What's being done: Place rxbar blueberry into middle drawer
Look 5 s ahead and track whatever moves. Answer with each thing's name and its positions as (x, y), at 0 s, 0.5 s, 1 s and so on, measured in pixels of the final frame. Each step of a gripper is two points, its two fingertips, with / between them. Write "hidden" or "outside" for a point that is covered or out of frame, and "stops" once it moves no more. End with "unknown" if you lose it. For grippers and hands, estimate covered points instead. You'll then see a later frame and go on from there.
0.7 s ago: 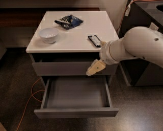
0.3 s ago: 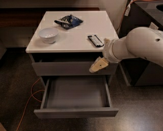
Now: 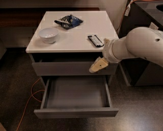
blue and silver snack bar: (96, 41) (96, 41) (96, 41) (96, 41) (96, 41) (96, 41) (95, 41) (94, 42) (94, 42) (94, 41) (91, 42)
robot gripper: (91, 71)/(105, 40) (91, 67)/(106, 39) (91, 61)/(107, 37) (90, 56)/(106, 36) (90, 51)/(106, 35) (91, 48)/(107, 34) (92, 46)/(104, 36) (93, 45)/(101, 38) (93, 44)/(97, 41) (94, 43)/(97, 40) (92, 45)/(96, 41)

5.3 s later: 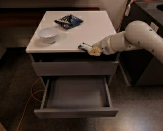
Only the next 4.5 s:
blue and silver snack bar: (88, 49) (85, 57) (84, 67) (82, 69) (81, 72) (80, 75) (80, 80) (80, 84) (80, 88) (81, 92)
robot gripper: (88, 51)/(92, 47) (86, 60)/(89, 55) (84, 70)/(87, 65) (83, 72)/(86, 68) (81, 75)/(84, 71) (80, 78)/(83, 74) (80, 83)/(83, 79) (80, 87)/(83, 83) (80, 91)/(84, 87) (81, 95)/(84, 91)

